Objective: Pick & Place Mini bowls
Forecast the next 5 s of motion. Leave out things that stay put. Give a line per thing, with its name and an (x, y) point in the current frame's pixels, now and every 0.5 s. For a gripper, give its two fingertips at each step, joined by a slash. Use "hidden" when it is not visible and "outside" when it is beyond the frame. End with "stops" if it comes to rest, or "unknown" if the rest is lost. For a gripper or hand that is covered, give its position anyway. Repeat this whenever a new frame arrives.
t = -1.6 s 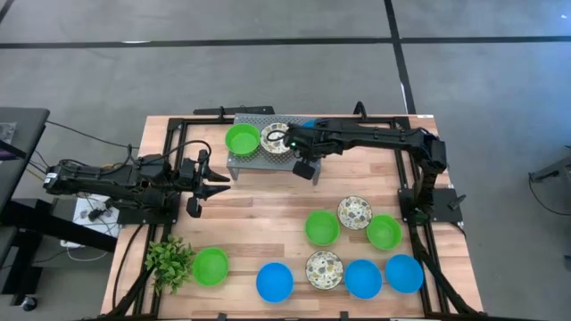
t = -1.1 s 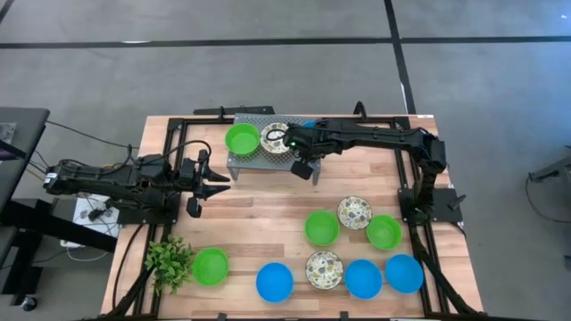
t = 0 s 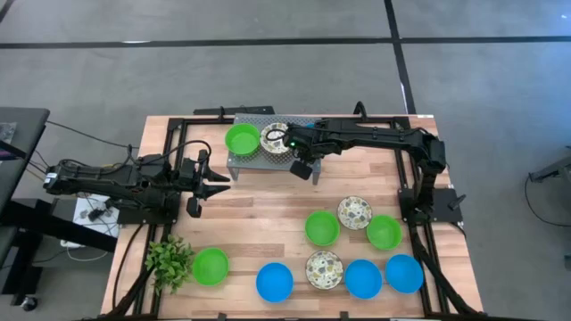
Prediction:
robot's right gripper: (303, 154)/(305, 151) (300, 158)/(302, 153) (300, 155)/(303, 147) (297, 155)/(300, 146) (293, 179)/(295, 170) (308, 208)/(309, 200) (321, 220)/(321, 213) (323, 214)/(323, 208) (321, 213)/(321, 208) (320, 215)/(321, 210) (313, 213)/(313, 210)

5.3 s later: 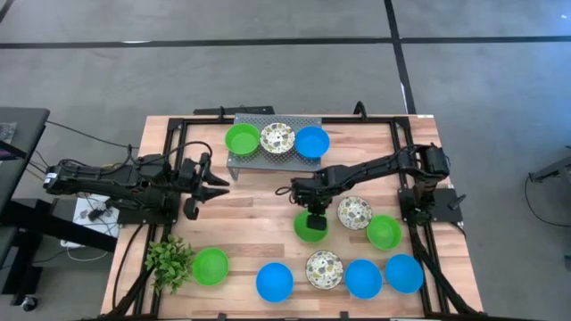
green bowl: (310, 226) (288, 211) (278, 210) (277, 210) (277, 210) (277, 210) (277, 213) (275, 215) (271, 218) (265, 227) (245, 205)
robot's left gripper: (231, 186)/(229, 191) (237, 211)/(234, 217) (247, 222)/(243, 228) (261, 224)/(259, 229) (268, 219)/(266, 226) (270, 220)/(266, 231) (267, 220)/(264, 228) (265, 228)/(263, 230) (262, 235)/(261, 235) (256, 246)/(255, 246) (239, 220)/(239, 221)
robot's right gripper: (312, 210)/(312, 210) (293, 196)/(293, 196) (287, 198)/(287, 198) (287, 198)/(287, 198) (286, 198)/(286, 198) (286, 198)/(286, 198) (286, 199)/(286, 199) (281, 203)/(281, 203) (280, 205)/(282, 204) (282, 213)/(283, 210) (289, 214)/(290, 210)

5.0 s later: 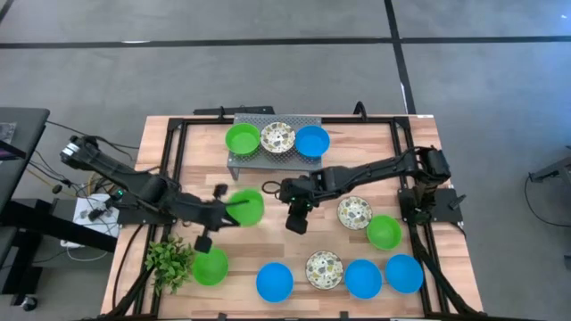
green bowl: (245, 208) (238, 173) (236, 152) (238, 143) (240, 134) stops
robot's left gripper: (240, 224)/(240, 224) (236, 187)/(236, 188) (235, 159)/(235, 159) (239, 151)/(239, 151) (242, 151)/(242, 151) (241, 146)/(242, 150) (245, 152)/(245, 157) (246, 172)/(246, 177) (238, 200)/(236, 209) (230, 225)/(226, 236) (223, 246)/(220, 254)

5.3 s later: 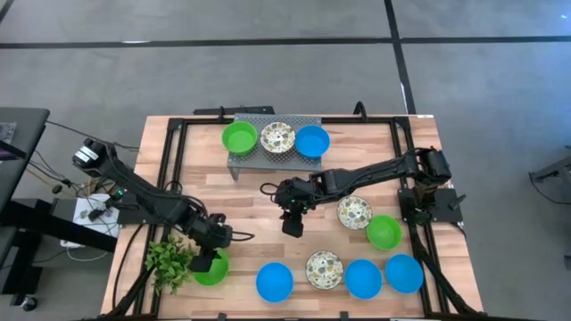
green bowl: (211, 267) (211, 267) (210, 267) (212, 267) (219, 252) (228, 227) (233, 198) (234, 174) (233, 154) (233, 133) (236, 132)
robot's left gripper: (222, 249)/(219, 258) (223, 248)/(220, 257) (216, 247)/(214, 253) (216, 252)/(216, 252) (223, 241)/(223, 242) (228, 207)/(228, 208) (231, 184)/(231, 184) (222, 152)/(222, 152) (215, 126)/(215, 127) (218, 120)/(218, 120) (225, 128)/(225, 128)

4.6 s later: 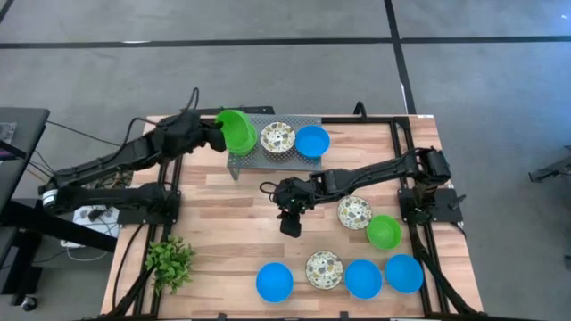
green bowl: (233, 129) (236, 133) (236, 137) (236, 139) (236, 139) (236, 140) (236, 140) (236, 140) (239, 139) stops
robot's left gripper: (222, 123)/(223, 123) (225, 129)/(225, 129) (220, 131)/(221, 132) (220, 127)/(223, 128) (217, 132)/(217, 132) (227, 137)/(227, 137) (210, 137)/(210, 137) (212, 146)/(212, 146) (221, 144)/(221, 144) stops
robot's right gripper: (278, 218)/(279, 210) (278, 218)/(279, 210) (278, 218)/(279, 210) (278, 218)/(279, 210) (278, 218)/(279, 210) (278, 218)/(279, 210) (278, 218)/(279, 210) (278, 218)/(279, 210) (278, 218)/(279, 210) (278, 218)/(279, 210) (288, 236)/(288, 227)

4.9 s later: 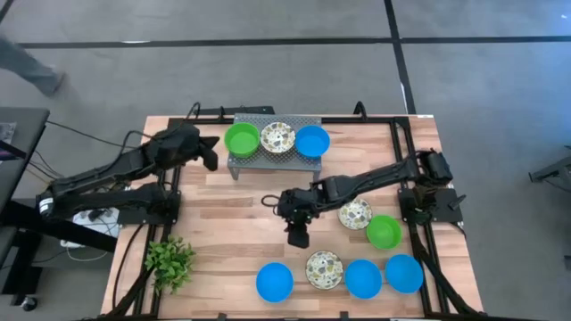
white floral patterned bowl: (324, 270) (324, 270) (324, 270) (324, 270) (323, 269) (322, 267) (315, 260) (297, 226) (289, 187) (278, 159) (277, 142)
robot's left gripper: (219, 139)/(219, 139) (227, 165)/(227, 165) (238, 189)/(238, 191) (244, 187)/(244, 192) stops
robot's right gripper: (286, 232)/(286, 224) (303, 253)/(304, 244) (318, 261)/(320, 252) (323, 256)/(325, 247) (327, 253)/(329, 245) (327, 250)/(328, 247) (318, 246)/(318, 246) (305, 214)/(305, 213) (296, 172)/(296, 172) (287, 148)/(287, 147) (291, 126)/(291, 126)

